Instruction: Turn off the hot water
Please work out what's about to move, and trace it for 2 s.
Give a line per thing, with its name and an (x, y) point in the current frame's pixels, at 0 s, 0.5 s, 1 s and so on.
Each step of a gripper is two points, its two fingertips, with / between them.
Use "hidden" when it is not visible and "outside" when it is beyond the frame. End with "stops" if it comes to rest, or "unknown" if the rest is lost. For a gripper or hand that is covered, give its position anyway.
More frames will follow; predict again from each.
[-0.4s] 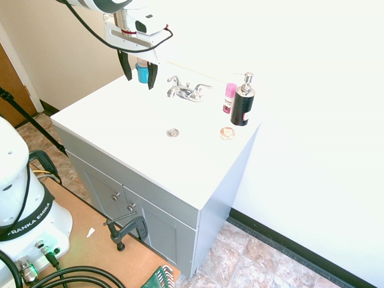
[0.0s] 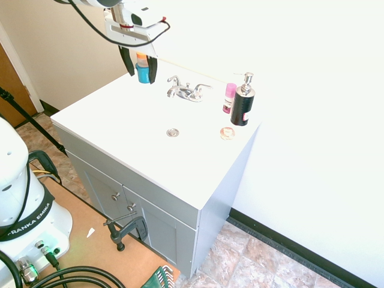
robot gripper with black fingers: (132, 76)/(152, 83) (168, 72)/(182, 74) (174, 80)/(188, 80) (169, 81)/(183, 82) (166, 81)/(180, 83)

